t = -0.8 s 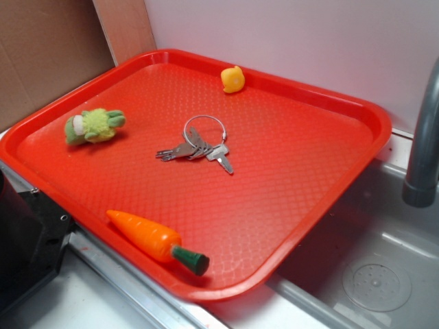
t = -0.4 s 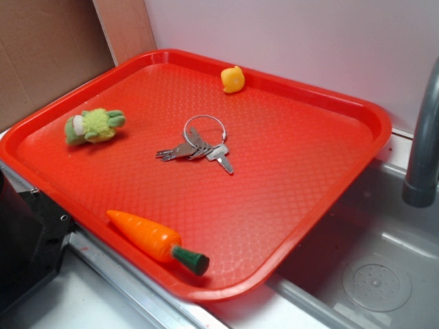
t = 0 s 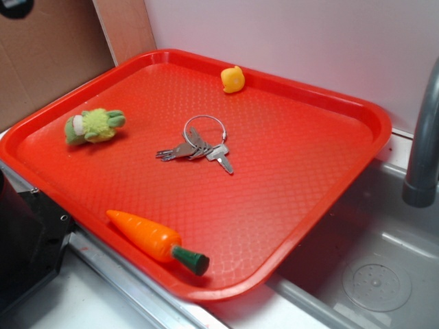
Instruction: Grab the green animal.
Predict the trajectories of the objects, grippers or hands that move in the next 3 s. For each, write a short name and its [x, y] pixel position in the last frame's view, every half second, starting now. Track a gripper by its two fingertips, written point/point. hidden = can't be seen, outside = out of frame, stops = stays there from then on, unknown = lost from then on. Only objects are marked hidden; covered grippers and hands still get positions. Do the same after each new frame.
green plush animal: [94, 127] [94, 127] [94, 127] [94, 123] [95, 107] [96, 90] [97, 80]
robot's right gripper: outside/[19, 4] [8, 27]/[17, 44] [39, 67]/[42, 91] [78, 101]/[82, 128] [94, 123]/[97, 146] [86, 113]/[97, 130] [94, 69]/[117, 77]

